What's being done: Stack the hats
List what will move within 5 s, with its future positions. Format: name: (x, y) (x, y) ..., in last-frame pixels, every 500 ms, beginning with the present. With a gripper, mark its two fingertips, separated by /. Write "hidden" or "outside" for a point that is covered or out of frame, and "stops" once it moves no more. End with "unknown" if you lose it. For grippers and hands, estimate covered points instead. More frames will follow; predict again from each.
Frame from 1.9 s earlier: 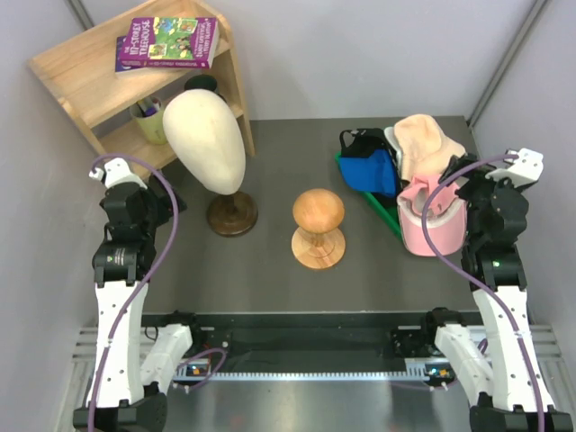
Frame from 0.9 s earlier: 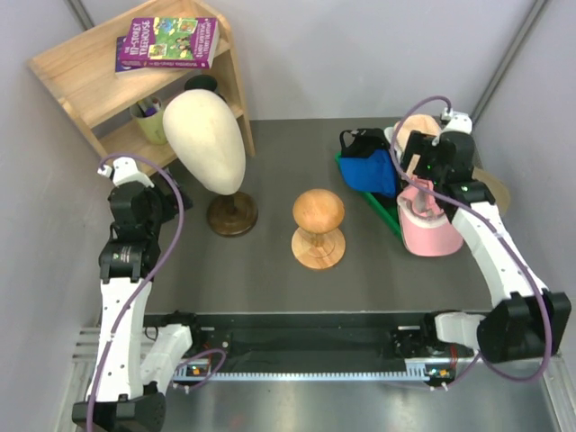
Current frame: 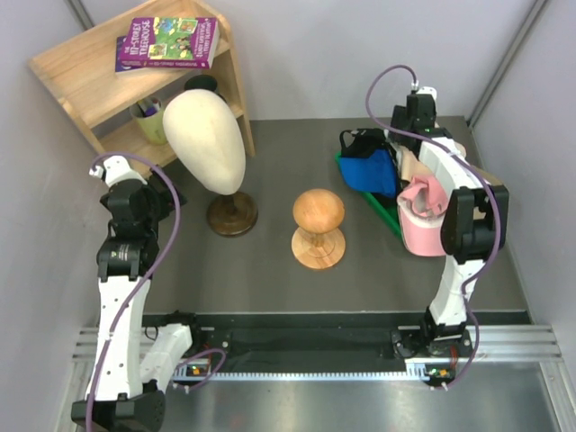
cream bucket hat: (427, 149) (416, 108) (372, 74) (283, 58) (250, 58) (253, 60) (262, 64) (268, 84) (249, 91) (224, 104) (198, 118)
robot's left gripper: (143, 205)/(174, 186) (123, 181)/(159, 163) (129, 146)/(167, 134) (168, 135)/(195, 125) (201, 118)/(206, 106) (249, 115)/(250, 102) (256, 110)/(255, 98) (246, 99)/(246, 99) (226, 90)/(226, 90) (197, 107)/(197, 107) (154, 123)/(154, 123)
robot's right gripper: (394, 135)/(412, 138) (420, 112)/(420, 112) (381, 54)/(381, 54) (298, 39)/(298, 39) (277, 40)/(277, 40) (278, 41)/(278, 41) (281, 50)/(281, 50) (280, 65)/(280, 65) (269, 79)/(269, 79) (247, 104)/(248, 103) (253, 101)/(263, 97)

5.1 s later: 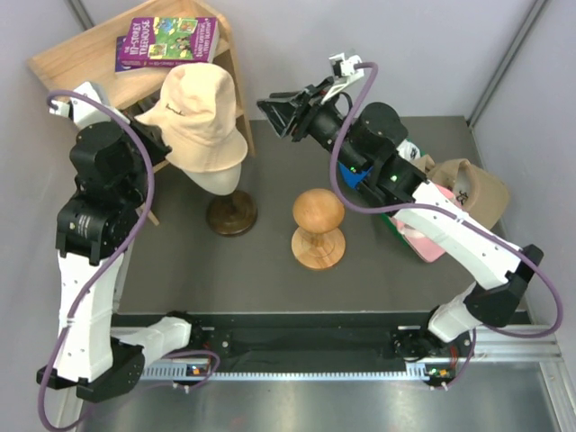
cream bucket hat: (196, 120) (200, 132) (200, 141) (200, 139) (199, 138) (197, 138) (197, 130) (199, 125) (202, 126) (209, 141) (209, 141)
robot's left gripper: (155, 128)/(155, 128) (171, 158)/(171, 158) (176, 175)/(176, 175) (177, 175)/(178, 173) (165, 177)/(175, 162) (167, 173)/(174, 163) (172, 165)/(172, 165) (170, 163)/(170, 163) (177, 168)/(177, 168) (181, 185)/(181, 185) (174, 204)/(189, 179)
robot's right gripper: (258, 101)/(268, 96) (278, 97)/(292, 92) (263, 114)/(281, 105) (261, 116)/(278, 108) (250, 142)/(263, 140) (248, 149)/(257, 149) (250, 142)/(250, 142) (251, 109)/(251, 109) (258, 127)/(258, 127) (265, 138)/(265, 138) (263, 139)/(278, 142)

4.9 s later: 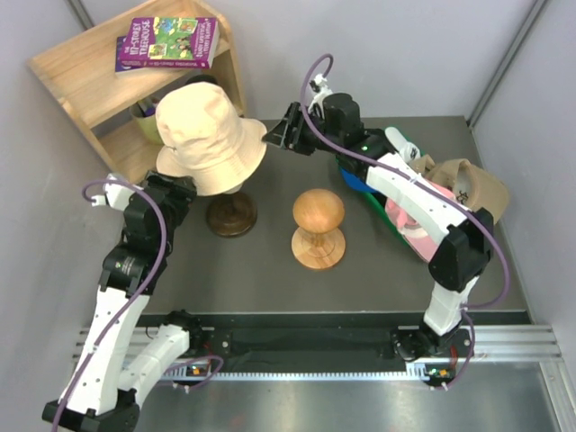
pink baseball cap: (428, 219) (428, 219) (428, 219) (428, 219) (427, 218) (428, 212) (434, 187) (392, 165) (378, 154) (374, 154) (368, 153)
robot's left gripper: (175, 202)/(188, 178) (168, 225)/(193, 209) (189, 242)/(214, 232) (203, 240)/(227, 234) (217, 238)/(241, 237) (254, 229)/(279, 235) (286, 216)/(312, 228) (337, 166)/(365, 181) (339, 139)/(369, 149) (354, 144)/(380, 153) (362, 140)/(362, 140)
robot's right gripper: (262, 139)/(276, 143) (310, 135)/(336, 134) (414, 167)/(439, 181) (435, 198)/(455, 216) (431, 184)/(445, 197) (435, 189)/(435, 189) (449, 165)/(449, 165) (396, 138)/(396, 138) (376, 124)/(376, 124) (368, 123)/(368, 123) (362, 124)/(362, 124)

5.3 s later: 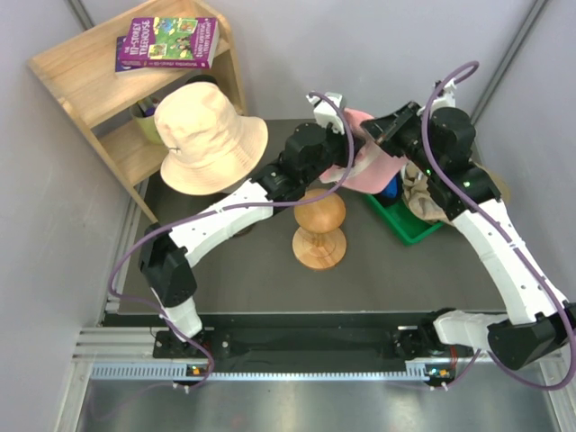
pink baseball cap: (364, 152) (337, 129) (344, 138) (351, 139) (351, 134) (349, 132) (348, 131) (345, 119) (359, 120) (393, 111) (357, 151)
robot's left gripper: (361, 139)/(361, 139) (351, 99)/(351, 99) (361, 105)/(361, 105) (365, 97)/(365, 97) (365, 92)/(366, 92) (366, 89)/(366, 89) (366, 89)/(366, 89) (343, 86)/(343, 86) (311, 85)/(327, 87) (293, 91)/(317, 94) (299, 98)/(326, 103)
robot's right gripper: (364, 123)/(364, 123) (379, 133)/(396, 142) (392, 141)/(401, 145) (383, 158)/(385, 158) (379, 158)/(376, 164) (361, 153)/(356, 161) (363, 142)/(358, 149) (370, 136)/(369, 136) (393, 138)/(393, 138) (434, 112)/(434, 112) (393, 153)/(393, 153)

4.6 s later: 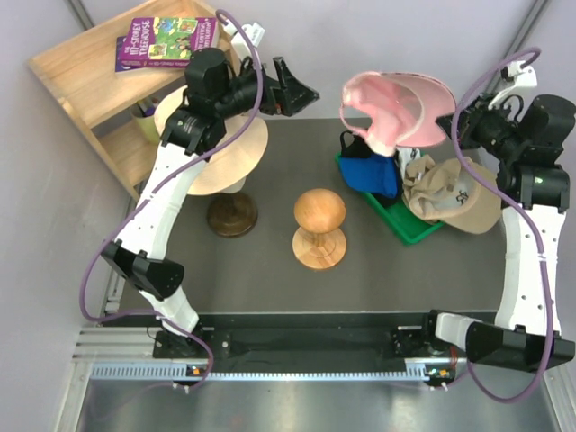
pink baseball cap: (399, 110) (350, 158) (318, 194) (314, 213) (309, 228) (309, 231) (314, 219) (321, 214) stops
robot's left gripper: (293, 90)/(318, 94) (297, 98)/(324, 103) (288, 100)/(318, 103) (284, 111)/(314, 113) (282, 120)/(312, 121) (283, 126)/(312, 127) (285, 126)/(313, 127) (286, 127)/(314, 127) (292, 130)/(321, 136) (306, 174)/(331, 182) (302, 181)/(322, 184)
robot's right gripper: (438, 118)/(438, 118) (384, 157)/(384, 157) (338, 198)/(339, 198) (328, 238)/(328, 238) (313, 257)/(313, 257) (307, 268)/(307, 268) (308, 265)/(314, 257) (308, 284)/(326, 253) (336, 204)/(369, 190) (333, 203)/(354, 197) (321, 217)/(336, 211)

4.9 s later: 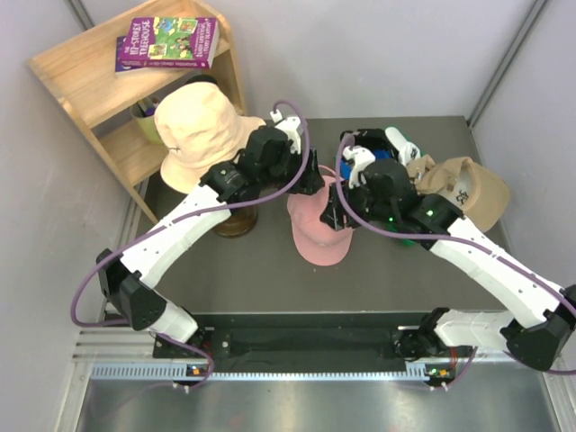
robot's left gripper: (302, 180)/(323, 183) (300, 187)/(319, 188) (296, 185)/(315, 186) (297, 187)/(317, 188) (299, 198)/(317, 199) (304, 198)/(313, 198) (310, 195)/(310, 195) (308, 176)/(308, 176) (311, 181)/(311, 181) (315, 183)/(315, 183) (311, 180)/(311, 180)
robot's right gripper: (322, 217)/(338, 211) (321, 219)/(333, 215) (325, 216)/(325, 216) (328, 207)/(329, 207) (339, 210)/(360, 210) (336, 211)/(344, 210) (343, 208)/(343, 208) (337, 188)/(337, 188) (337, 185)/(339, 186) (335, 178)/(355, 184) (408, 158)/(432, 170)

